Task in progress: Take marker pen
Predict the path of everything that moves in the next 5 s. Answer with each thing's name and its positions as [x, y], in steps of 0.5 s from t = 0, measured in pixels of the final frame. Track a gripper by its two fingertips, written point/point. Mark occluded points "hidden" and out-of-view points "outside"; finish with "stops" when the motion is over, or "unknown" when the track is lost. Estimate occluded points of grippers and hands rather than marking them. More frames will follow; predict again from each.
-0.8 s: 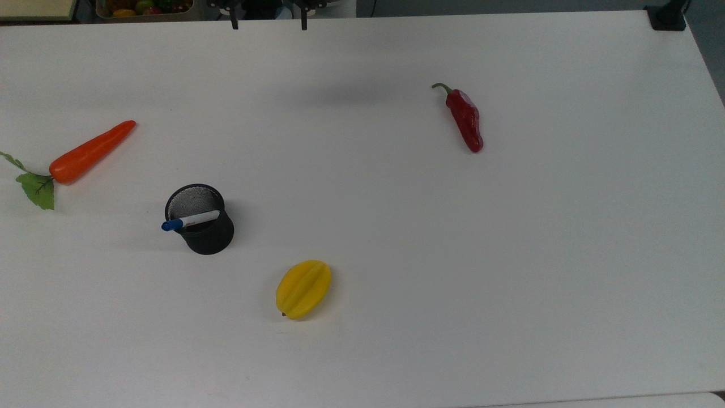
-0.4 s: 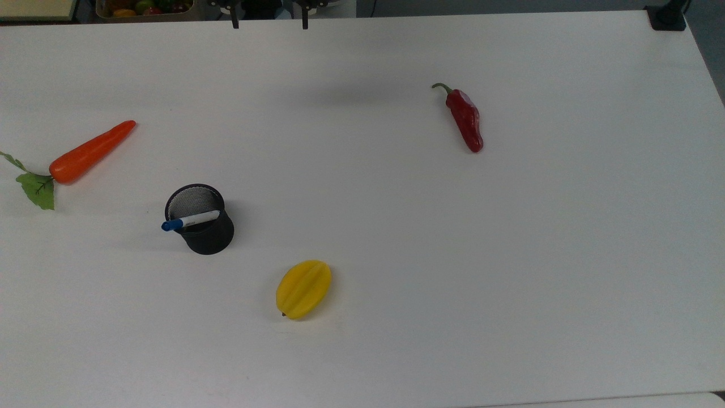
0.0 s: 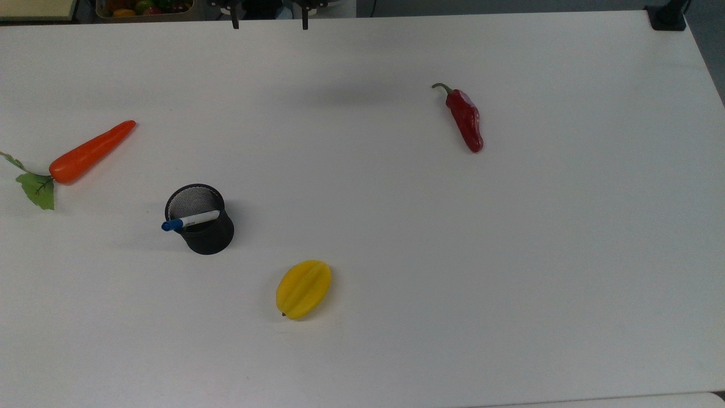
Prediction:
white marker pen with blue cap: [191, 220] [191, 220] [191, 220] [191, 220] [191, 220] [192, 221] [189, 221] [172, 212] [165, 190] [242, 162] [319, 146]
gripper: [238, 24]/[301, 24] [227, 61]/[287, 73] [178, 134]/[231, 152] [159, 188]/[208, 206] [152, 215]/[195, 230] [161, 227]/[184, 235] [167, 230]/[177, 234] [157, 226]/[167, 229] [118, 187]/[129, 191] [233, 177]/[244, 179] [337, 160]/[348, 161]

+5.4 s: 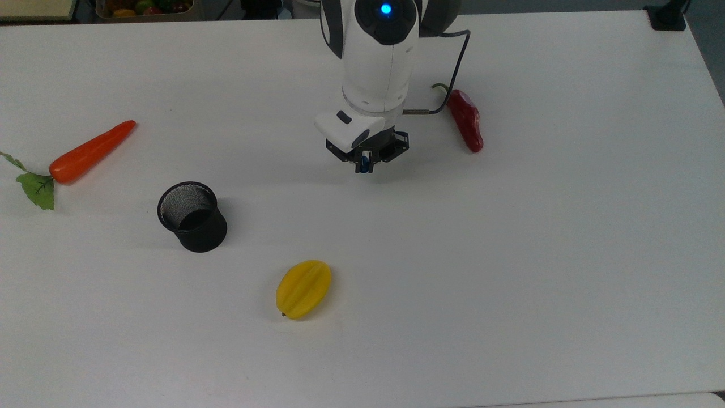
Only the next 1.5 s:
white marker pen with blue cap: [365, 141] [368, 157] [378, 159] [361, 160]
gripper: [361, 168]/[371, 168] [353, 170]/[379, 170] [339, 147]/[392, 148] [326, 70]/[385, 72]

